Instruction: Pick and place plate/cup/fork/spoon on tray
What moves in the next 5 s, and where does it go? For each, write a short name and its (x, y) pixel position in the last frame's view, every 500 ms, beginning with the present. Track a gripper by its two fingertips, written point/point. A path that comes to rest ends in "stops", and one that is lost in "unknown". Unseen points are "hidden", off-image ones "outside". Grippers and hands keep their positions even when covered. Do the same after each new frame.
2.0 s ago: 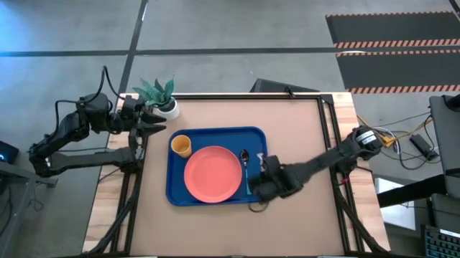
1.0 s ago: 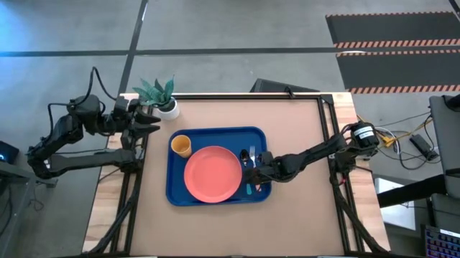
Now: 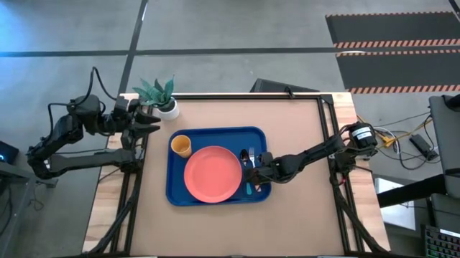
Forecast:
robot's right gripper: (253, 176)/(254, 176) (254, 177)/(255, 177) (256, 179)/(257, 179) (252, 178)/(257, 177) (259, 156)/(264, 155) (261, 140)/(266, 138) (264, 141)/(268, 140) (260, 139)/(264, 137) stops

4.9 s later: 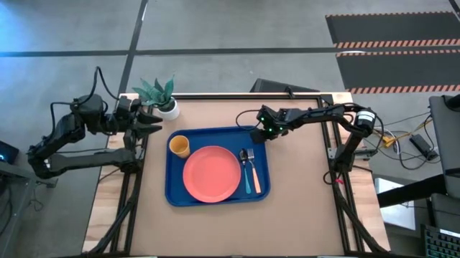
blue tray: (217, 166) (220, 171) (227, 181) (231, 182) (233, 180) (238, 178) (244, 176) (249, 173) stops
pink plate: (211, 174) (214, 180) (222, 190) (226, 190) (227, 189) (233, 187) (239, 184) (244, 181) stops
orange cup: (180, 146) (180, 153) (186, 163) (191, 163) (193, 160) (200, 157) (208, 153) (212, 150) stops
spoon with teal handle: (245, 171) (248, 174) (256, 182) (260, 185) (261, 184) (267, 183) (273, 182) (278, 178) stops
fork with pink handle: (254, 171) (257, 173) (264, 181) (268, 184) (270, 183) (275, 183) (281, 183) (286, 178) stops
robot's left gripper: (166, 121)/(165, 127) (166, 121)/(165, 127) (166, 121)/(165, 127) (167, 123)/(167, 129) (164, 126)/(164, 132) (162, 126)/(161, 133) (162, 126)/(161, 133) (162, 126)/(162, 133) (169, 125)/(169, 131) (174, 122)/(174, 123) (187, 132)/(187, 133)
robot's right gripper: (257, 139)/(260, 138) (261, 142)/(262, 142) (268, 150)/(269, 150) (275, 156)/(276, 155) (277, 154)/(279, 153) (283, 152)/(285, 152) (290, 152)/(291, 152) (287, 142)/(292, 141) (286, 132)/(288, 132) (279, 127)/(280, 127) (279, 127)/(279, 127)

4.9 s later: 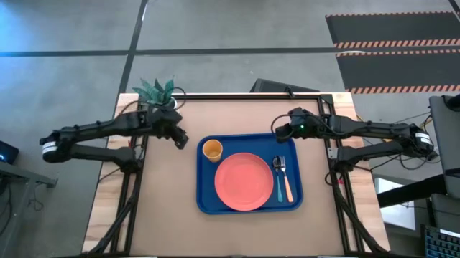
orange cup: (212, 150) (212, 150) (212, 150) (212, 150) (216, 149) (216, 151) (214, 158) stops
robot's left gripper: (186, 131)/(186, 131) (197, 140)/(197, 141) (197, 140)/(198, 140) (198, 137)/(202, 141) (201, 140)/(206, 144) (201, 140)/(206, 145) (202, 132)/(207, 136) (203, 152)/(205, 157) (205, 156)/(207, 164) (206, 151)/(207, 160) (211, 155)/(212, 164)

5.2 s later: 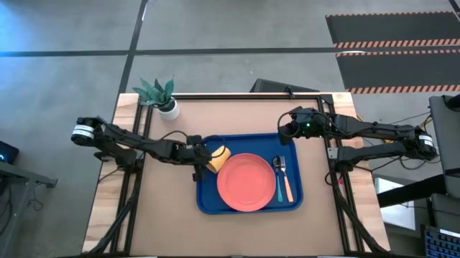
pink plate: (247, 182) (259, 180) stops
orange cup: (218, 159) (216, 161) (205, 155) (201, 155) (211, 147) stops
robot's left gripper: (211, 156)/(212, 162) (208, 152)/(208, 152) (198, 147)/(198, 147) (201, 146)/(201, 146) (208, 136)/(208, 136) (207, 141)/(207, 141) (208, 138)/(208, 138) (209, 143)/(209, 143) (210, 142)/(210, 142) stops

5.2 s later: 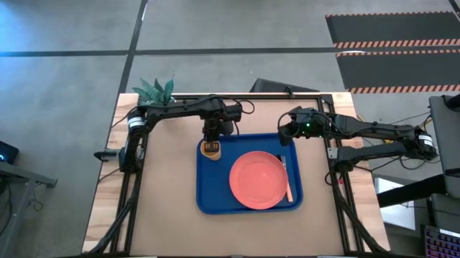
robot's left gripper: (212, 140)/(212, 140) (209, 142)/(208, 143) (210, 138)/(210, 146) (212, 133)/(212, 141) (213, 120)/(215, 129) (197, 109)/(198, 120) (193, 115)/(194, 126) (185, 112)/(186, 123) (186, 115)/(186, 125) (181, 114)/(181, 125) (177, 113)/(177, 124)
robot's right gripper: (277, 127)/(277, 127) (278, 126)/(278, 126) (278, 126)/(278, 126) (278, 127)/(278, 127) (270, 150)/(270, 150) (287, 156)/(287, 156) (290, 170)/(290, 170) (284, 174)/(284, 174) (282, 168)/(282, 168) (287, 172)/(287, 172) (282, 172)/(282, 172)

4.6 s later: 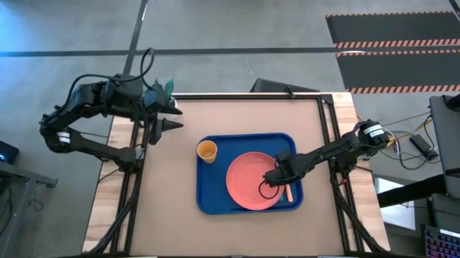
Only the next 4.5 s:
pink plate: (255, 181) (253, 181) (250, 182) (247, 182) (244, 182) (239, 182) (236, 182) stops
spoon with teal handle: (280, 178) (280, 178) (278, 178) (277, 178) (273, 178) stops
robot's right gripper: (286, 173)/(286, 173) (280, 171)/(280, 171) (274, 168)/(274, 168) (280, 170)/(280, 170) (271, 172)/(271, 172) (267, 172)/(267, 172) (263, 169)/(263, 169) (265, 169)/(265, 169) (261, 170)/(261, 170) (264, 164)/(264, 164)

